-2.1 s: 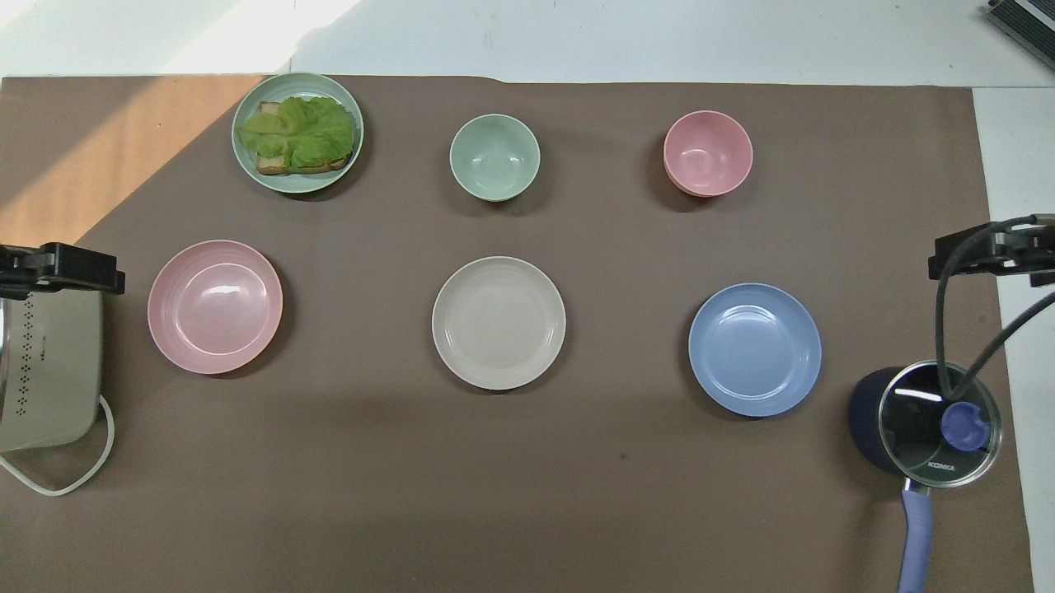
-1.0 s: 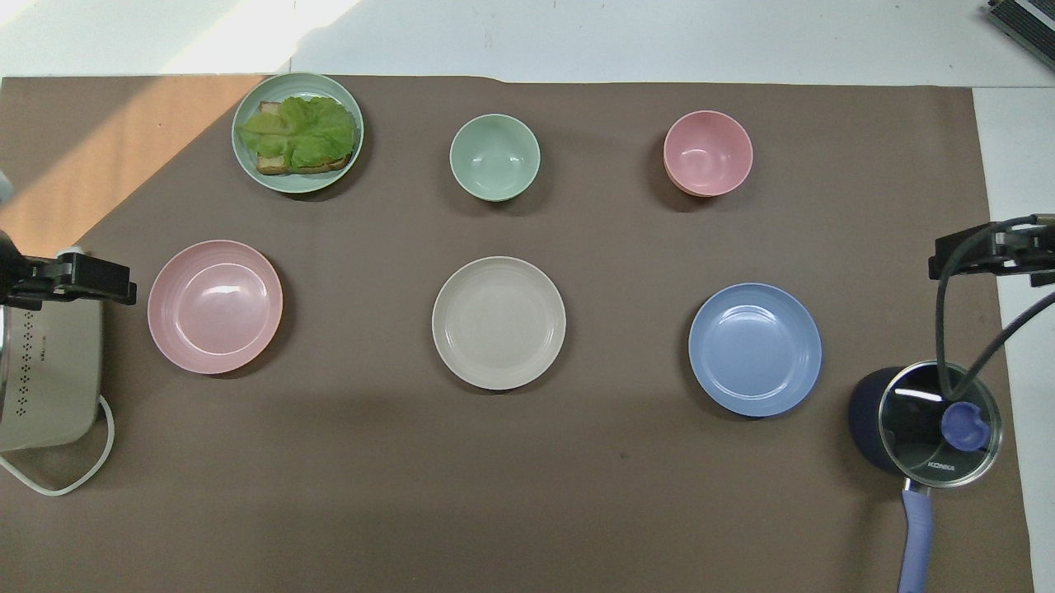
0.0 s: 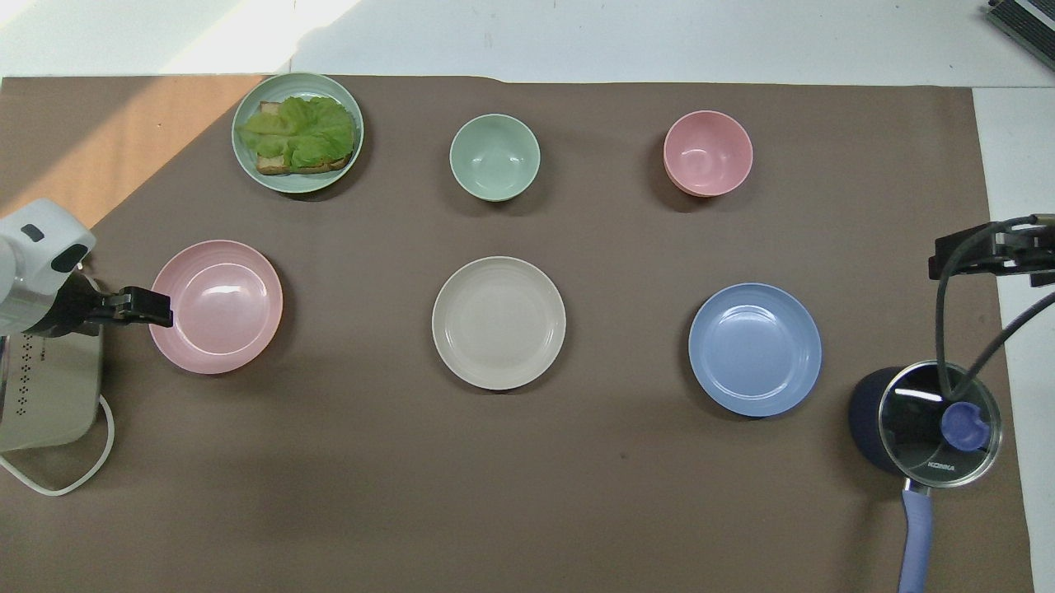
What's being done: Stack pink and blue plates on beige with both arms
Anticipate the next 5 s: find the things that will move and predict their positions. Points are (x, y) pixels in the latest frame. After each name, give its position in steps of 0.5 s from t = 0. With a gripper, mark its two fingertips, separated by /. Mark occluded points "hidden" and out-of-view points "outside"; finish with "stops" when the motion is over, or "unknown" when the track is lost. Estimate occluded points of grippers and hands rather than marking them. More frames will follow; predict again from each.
pink plate: (214, 306) (214, 306) (214, 306) (215, 306) (223, 306) (230, 309) (241, 308) (311, 291) (427, 295) (484, 317) (498, 321)
robot's left gripper: (164, 316)/(93, 326) (182, 315)/(119, 324) (187, 316)/(126, 326) (196, 320)/(138, 331) (185, 323)/(160, 328) (169, 322)/(163, 323) (158, 321)/(155, 321) (241, 307)/(238, 308) (364, 312)/(361, 313) (428, 325)/(411, 330) (399, 290)/(341, 312)

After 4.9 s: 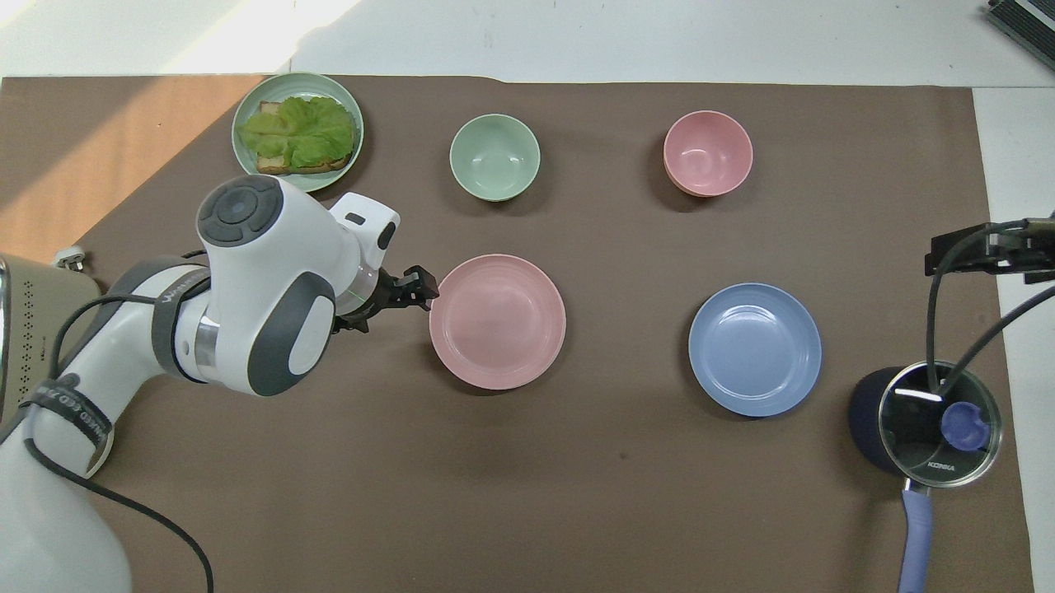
blue plate: (755, 349) (755, 349) (755, 349) (753, 346) (748, 337) (740, 327) (677, 309) (572, 309) (502, 328) (499, 321) (498, 319)
robot's left gripper: (420, 302)/(367, 321) (295, 258)/(231, 275) (209, 249)/(131, 257) (159, 261)/(68, 263) (137, 267)/(40, 269) (120, 266)/(22, 271) (120, 266)/(22, 271) (121, 266)/(23, 271) (133, 267)/(36, 270) (135, 265)/(38, 268) (106, 253)/(7, 259)
robot's right gripper: (1029, 276)/(935, 269) (942, 287)/(873, 283) (862, 326)/(809, 320) (835, 340)/(792, 333) (815, 347)/(800, 344) (805, 339)/(802, 338) (748, 316)/(745, 315) (640, 316)/(636, 315) (575, 332)/(572, 332) (571, 321)/(566, 320) (590, 317)/(546, 311)

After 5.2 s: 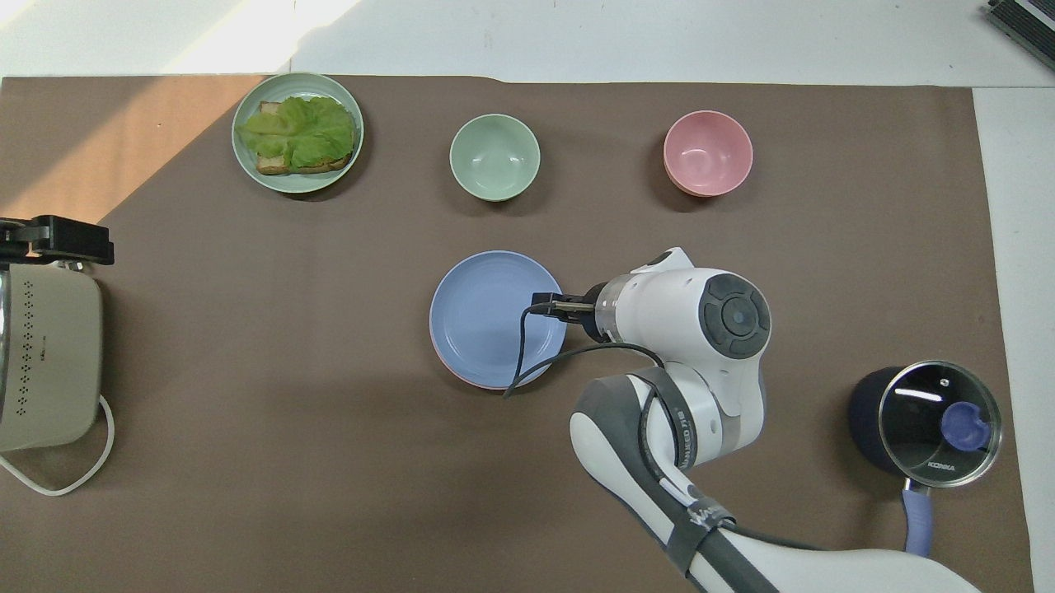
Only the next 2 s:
robot's right gripper: (598, 316)/(547, 308) (762, 282)/(698, 269) (955, 272)/(875, 258) (1034, 286)/(939, 275) (1042, 284)/(944, 273)

